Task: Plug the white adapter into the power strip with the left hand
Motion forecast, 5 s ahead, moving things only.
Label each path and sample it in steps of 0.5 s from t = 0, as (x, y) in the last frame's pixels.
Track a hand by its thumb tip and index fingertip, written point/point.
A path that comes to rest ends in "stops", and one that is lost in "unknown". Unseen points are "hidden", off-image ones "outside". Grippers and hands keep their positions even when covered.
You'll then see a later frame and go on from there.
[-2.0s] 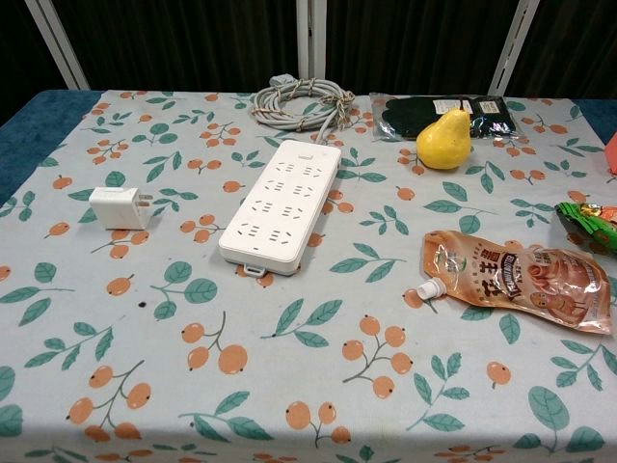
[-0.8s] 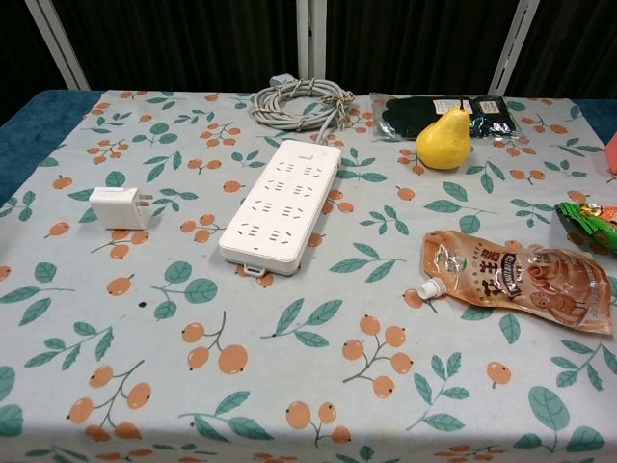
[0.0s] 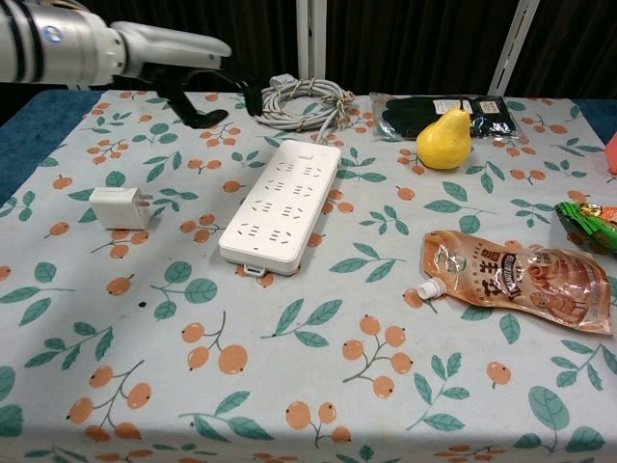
white plug adapter: (121, 208) (121, 208) (121, 208) (121, 208) (121, 208) (121, 208) (121, 208) (131, 207) (155, 204) (164, 209) (164, 209)
white power strip: (282, 205) (282, 205) (281, 205) (260, 202) stops
left robot hand: (227, 113)/(256, 114) (314, 147)/(333, 150) (330, 158)/(342, 162) (296, 143)/(304, 150) (291, 102)/(303, 104) (142, 148)/(183, 98) (65, 187)/(109, 129) (98, 193)/(140, 138) (135, 183)/(177, 128) (137, 167)/(180, 110) (136, 214)/(171, 180)

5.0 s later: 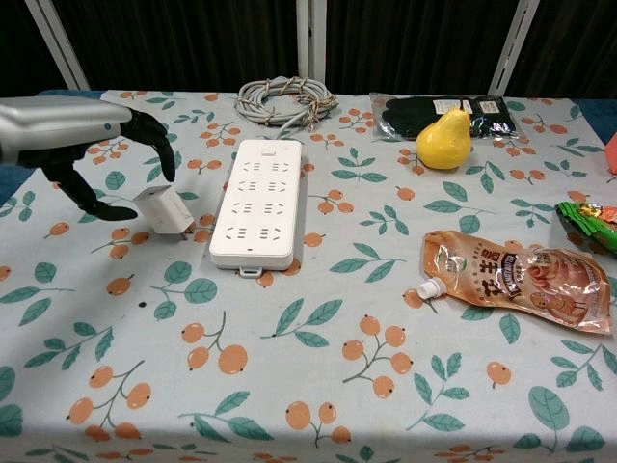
white plug adapter: (164, 209) (164, 209) (162, 203) (181, 124) (246, 111) (256, 137) (245, 139) (244, 141) (248, 143) (257, 147) (259, 150)
left robot hand: (136, 214)/(171, 180) (152, 218)/(176, 193) (157, 207)/(172, 186) (179, 129)/(193, 105) (246, 114)/(258, 90) (257, 139)/(270, 115) (246, 141)/(260, 118) (245, 144)/(257, 120) (249, 148)/(264, 124) (259, 152)/(277, 129) (263, 157)/(280, 134)

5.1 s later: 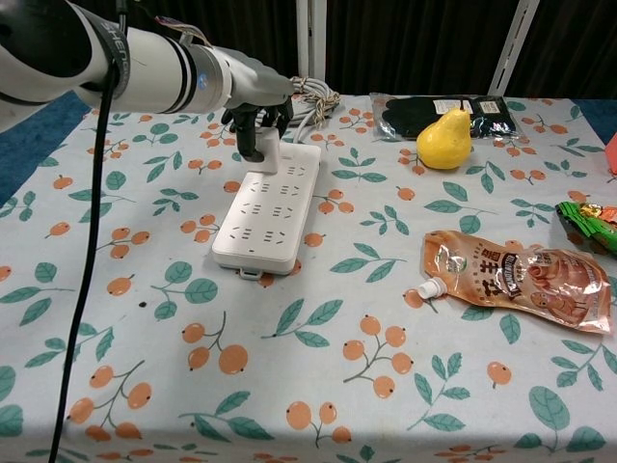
left robot hand: (263, 158)/(281, 135) (261, 158)/(283, 139) (266, 122)/(291, 105) (277, 59)/(301, 50) (281, 47)/(302, 41) (285, 70)/(306, 64) (292, 78)/(313, 72) (298, 80)/(319, 75) (277, 58)/(298, 48) (174, 42)/(174, 12) (73, 73)/(40, 25)

